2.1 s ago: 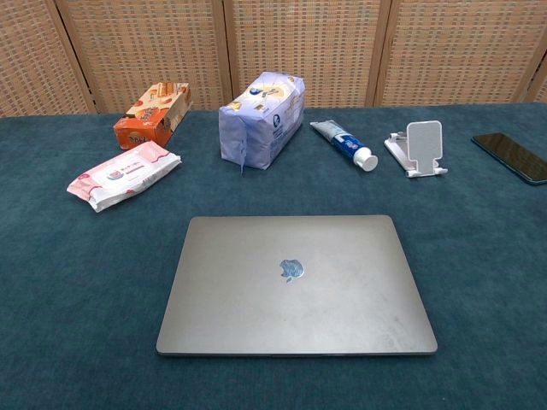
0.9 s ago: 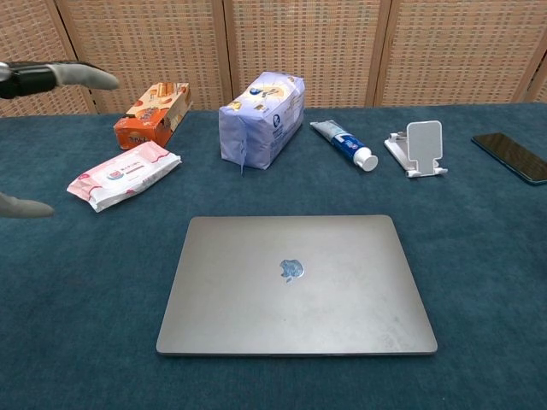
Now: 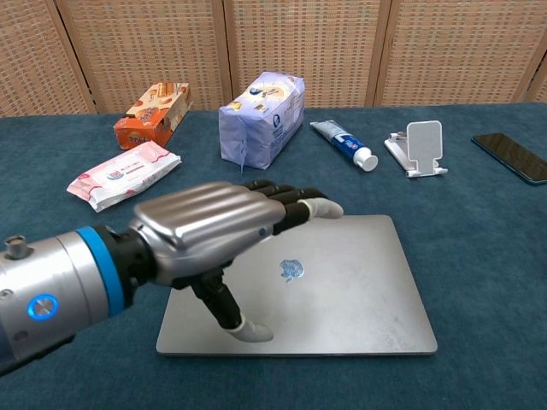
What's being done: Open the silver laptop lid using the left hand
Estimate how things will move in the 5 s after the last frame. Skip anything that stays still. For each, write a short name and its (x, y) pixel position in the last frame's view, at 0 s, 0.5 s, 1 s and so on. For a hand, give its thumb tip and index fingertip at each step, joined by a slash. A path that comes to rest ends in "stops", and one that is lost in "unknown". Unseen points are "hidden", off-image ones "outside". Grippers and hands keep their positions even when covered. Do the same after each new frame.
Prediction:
silver laptop: (294, 284) (294, 284) (294, 284) (294, 283) (294, 281) (295, 278) (296, 266) (297, 251) (298, 239) (297, 224) (297, 218)
left robot hand: (273, 337)/(343, 213) (301, 358)/(361, 246) (305, 361)/(361, 255) (307, 362)/(361, 259) (309, 357)/(359, 251) (311, 348)/(361, 244) (317, 316)/(366, 225) (320, 270)/(379, 182) (323, 202)/(378, 132) (317, 169)/(364, 103) (311, 155)/(357, 88)

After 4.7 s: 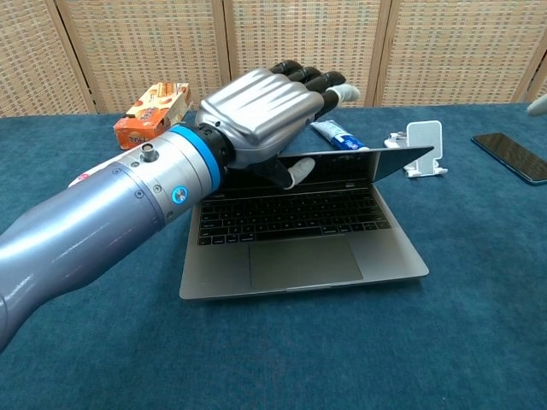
silver laptop: (297, 220) (297, 215) (297, 213) (296, 212) (295, 209) (294, 204) (293, 195) (291, 187) (290, 183) stops
left robot hand: (313, 161)/(359, 94) (309, 150)/(355, 83) (307, 144)/(354, 76) (306, 139)/(352, 72) (301, 136)/(346, 69) (285, 131)/(328, 64) (267, 119)/(304, 54) (250, 104)/(282, 38) (237, 91)/(265, 25) (228, 84)/(254, 17) (231, 75)/(256, 6)
right robot hand: (545, 175)/(528, 112) (483, 250)/(426, 197) (437, 280)/(389, 232) (411, 301)/(366, 258) (405, 311)/(362, 272) (405, 315)/(362, 276) (407, 316)/(364, 276) (408, 315)/(365, 276) (409, 313)/(367, 275) (410, 312)/(368, 274) (407, 302)/(364, 262)

